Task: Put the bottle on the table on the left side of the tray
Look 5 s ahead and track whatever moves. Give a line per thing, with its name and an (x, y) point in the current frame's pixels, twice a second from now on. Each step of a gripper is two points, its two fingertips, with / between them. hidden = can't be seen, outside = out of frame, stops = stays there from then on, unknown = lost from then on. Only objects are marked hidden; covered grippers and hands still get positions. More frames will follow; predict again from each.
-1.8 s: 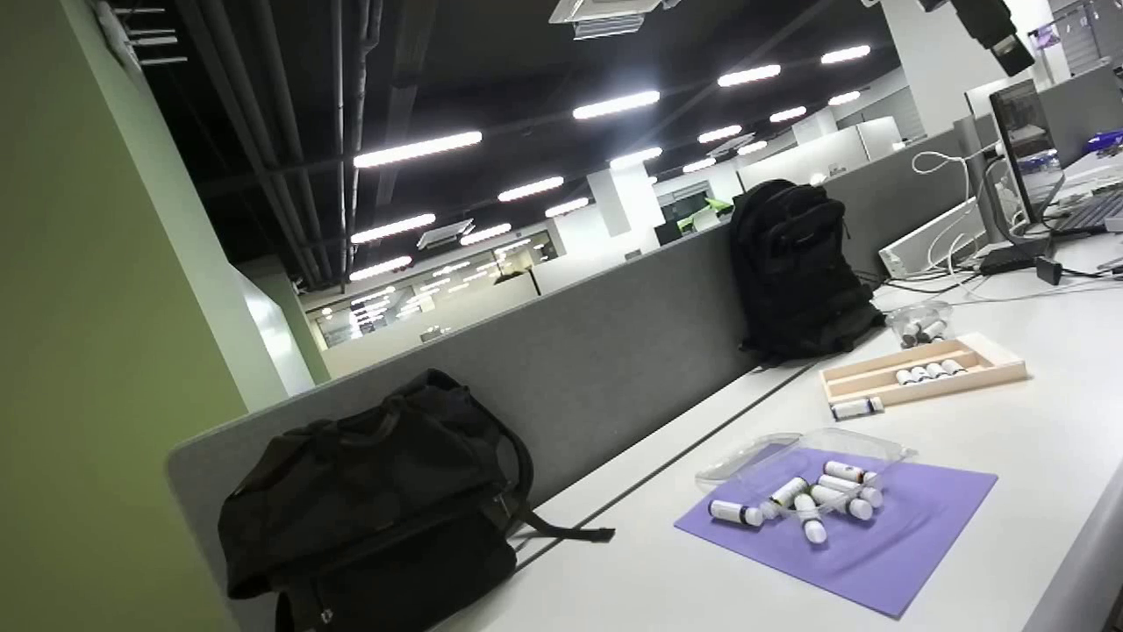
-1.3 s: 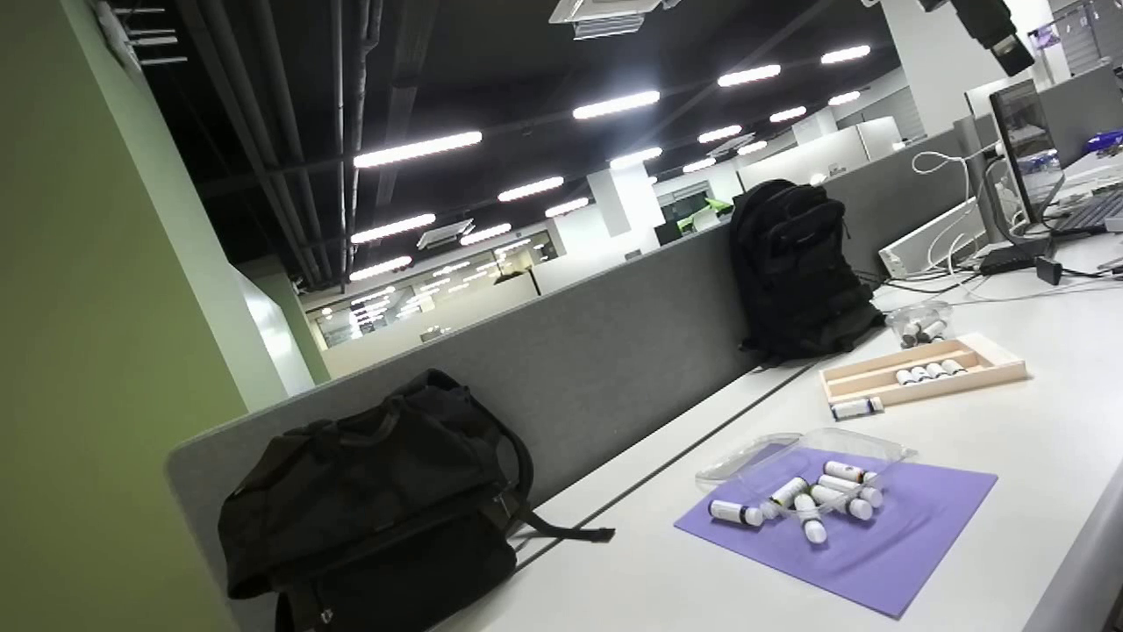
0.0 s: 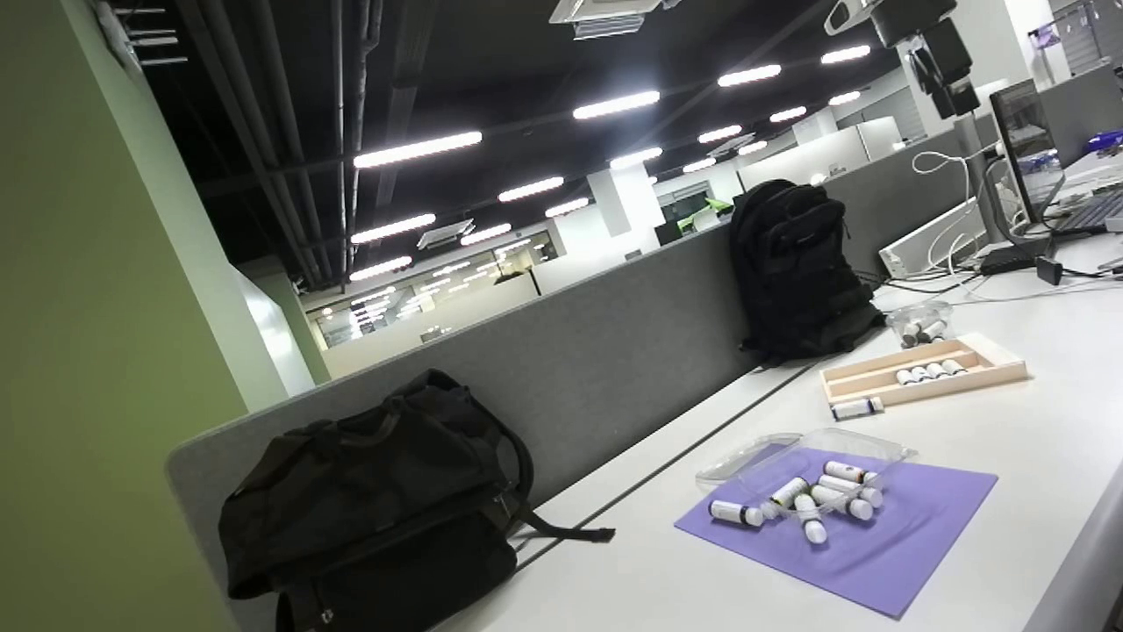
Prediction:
gripper: (949, 114)/(966, 110) (896, 186)/(908, 191) (865, 209)/(863, 218) (865, 208)/(862, 217) (865, 208)/(862, 217) (836, 237)/(836, 244) (808, 315)/(818, 316) (837, 372)/(848, 371) (846, 381)/(855, 378) stops

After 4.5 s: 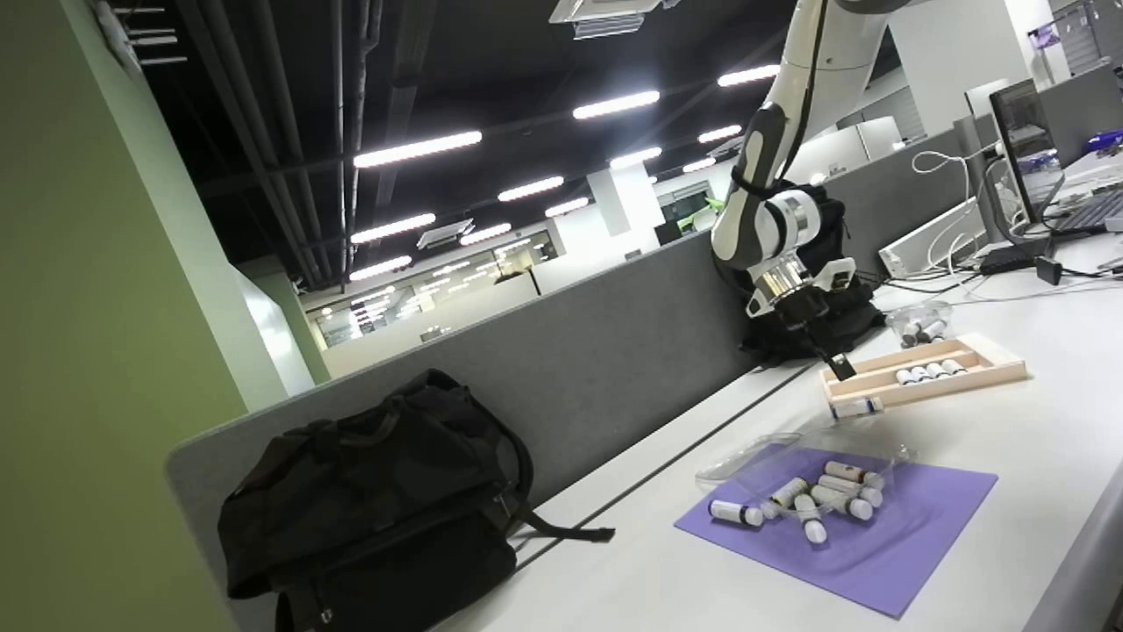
gripper: (846, 379)/(851, 378) (846, 381)/(851, 379) (850, 385)/(858, 388) (861, 392)/(871, 397) (856, 388)/(864, 393) (858, 396)/(865, 396) (860, 395)/(867, 395) (868, 397)/(874, 398) (868, 399)/(874, 401) (863, 402)/(866, 404) (862, 402)/(864, 404)

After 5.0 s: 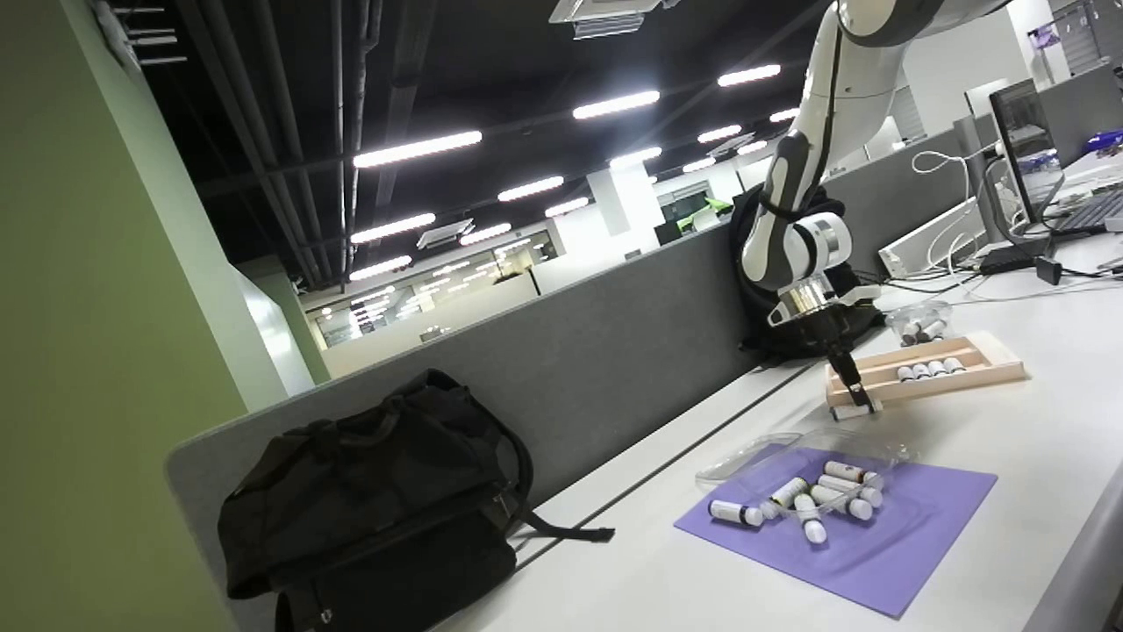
small white bottle with dark label bands: (856, 409) (855, 410) (834, 382) (807, 339) (809, 340) (810, 332) (822, 322) (842, 320) (869, 328) (885, 331) (888, 331)
gripper: (862, 402)/(864, 404) (862, 402)/(864, 404) (834, 394)/(835, 394) (818, 332)/(815, 331) (817, 338)/(814, 337) (814, 334)/(810, 332) (848, 317)/(843, 313) (849, 320)/(845, 315) (875, 324)/(869, 324) (900, 328)/(892, 326) (900, 326)/(892, 323)

